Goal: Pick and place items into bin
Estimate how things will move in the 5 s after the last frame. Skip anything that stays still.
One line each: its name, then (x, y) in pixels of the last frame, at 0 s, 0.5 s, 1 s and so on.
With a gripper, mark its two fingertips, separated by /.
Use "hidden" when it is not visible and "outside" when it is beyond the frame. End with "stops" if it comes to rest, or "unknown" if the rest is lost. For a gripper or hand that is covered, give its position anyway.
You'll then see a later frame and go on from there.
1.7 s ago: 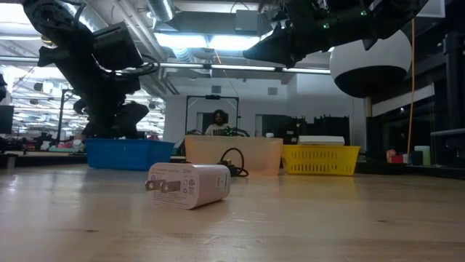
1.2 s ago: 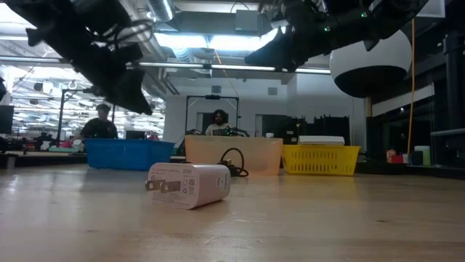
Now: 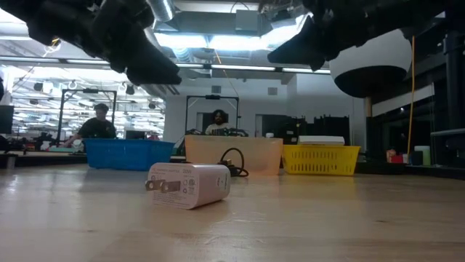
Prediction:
black coiled cable: (221, 167) (221, 167) (221, 167) (221, 167) (225, 167) (201, 148) (196, 96) (193, 73) (188, 64) (189, 74) (199, 83)
robot's left gripper: (181, 81)/(179, 71) (196, 101)/(196, 92) (203, 133)/(209, 129) (193, 175)/(198, 178) (194, 181)/(194, 182) (176, 164)/(176, 164) (187, 100)/(187, 99) (181, 70)/(180, 70) (185, 73)/(185, 73) (185, 85)/(185, 84) (199, 98)/(199, 98)
robot's right gripper: (269, 59)/(269, 59) (272, 49)/(272, 50) (272, 51)/(272, 52) (272, 51)/(272, 51) (272, 51)/(272, 52) (273, 54)/(273, 54) (273, 55)/(273, 55) (274, 57)/(274, 57) (274, 57)/(274, 57) (275, 61)/(275, 61) (274, 62)/(274, 62)

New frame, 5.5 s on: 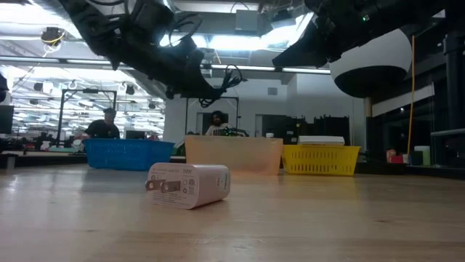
black coiled cable: (221, 87) (221, 91) (225, 111) (228, 129) (227, 134) stops
robot's left gripper: (217, 96)/(218, 96) (214, 98)/(214, 98) (221, 115)/(222, 115) (222, 136)/(223, 136) (221, 136)/(224, 135) (218, 103)/(220, 102) (191, 80)/(191, 79) (157, 58)/(157, 57) (148, 37)/(148, 37) (168, 13)/(167, 12) (181, 29)/(168, 17)

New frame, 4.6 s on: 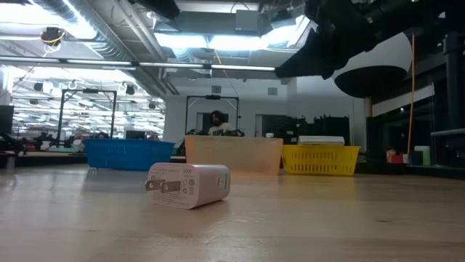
pink wall charger: (190, 185) (190, 185) (190, 185) (190, 185) (190, 185) (189, 183) (189, 180) (191, 179) (180, 178) (177, 101) (177, 69)
robot's left gripper: (174, 16)/(172, 13) (182, 29)/(166, 15) (191, 29)/(176, 15) (205, 94)/(183, 86) (209, 137)/(181, 136) (210, 154)/(182, 156) (202, 173)/(170, 179) (205, 177)/(174, 185) (194, 174)/(165, 179) (195, 86)/(167, 76) (186, 74)/(168, 65)
robot's right gripper: (277, 74)/(277, 74) (274, 70)/(274, 71) (276, 67)/(276, 67) (286, 56)/(286, 56) (292, 51)/(292, 51) (293, 62)/(292, 62) (293, 62)/(293, 62) (293, 63)/(293, 63) (293, 63)/(293, 63) (294, 65)/(294, 65) (297, 62)/(296, 62)

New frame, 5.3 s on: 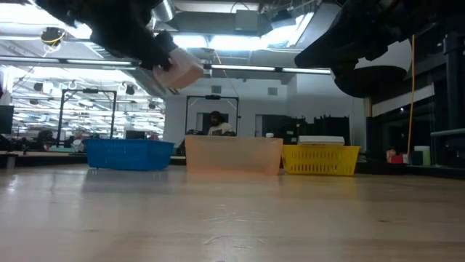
pink wall charger: (178, 68) (175, 90) (172, 96) (159, 88) (152, 91) (148, 98) (145, 104) (142, 116) (141, 132) (139, 144) hidden
robot's left gripper: (188, 76)/(173, 66) (183, 95)/(173, 88) (179, 96)/(177, 94) (151, 89)/(159, 88) (152, 91)/(160, 88) (147, 98)/(156, 95) (140, 98)/(149, 95) (136, 128)/(145, 129) (136, 145)/(144, 148) (140, 142)/(148, 146) (141, 143)/(148, 147)

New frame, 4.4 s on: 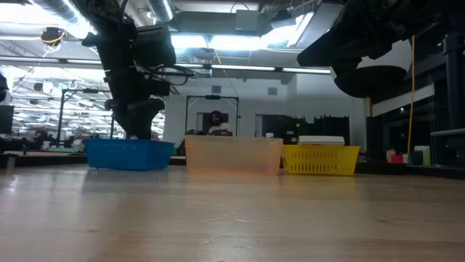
robot's left gripper: (140, 143)/(148, 146) (140, 143)/(149, 147) (156, 116)/(161, 115) (169, 70)/(169, 68) (197, 57)/(197, 56) (209, 54)/(209, 54) (211, 48)/(211, 48) (215, 41)/(214, 41) stops
robot's right gripper: (299, 61)/(299, 61) (300, 61)/(299, 61) (300, 71)/(300, 71) (292, 89)/(292, 89) (320, 85)/(320, 85) (421, 78)/(421, 78) outside outside outside outside outside

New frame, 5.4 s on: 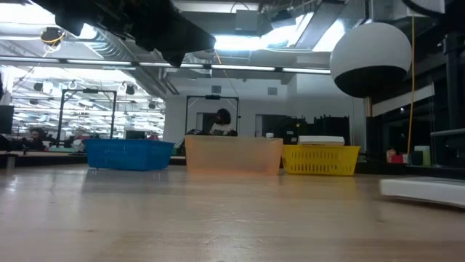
flat white box: (445, 191) (411, 191) (411, 191) (411, 191) (409, 181) stops
robot's left gripper: (215, 43)/(215, 43) (215, 43)/(215, 43) (215, 43)/(215, 43) (215, 43)/(215, 43) (215, 43)/(215, 43) (222, 65)/(222, 60) (252, 110)/(255, 79) (289, 159)/(303, 122) (302, 172)/(323, 144) (310, 182)/(334, 157) (329, 177)/(356, 149)
robot's right gripper: outside (445, 175)/(445, 175) outside outside outside outside outside stops

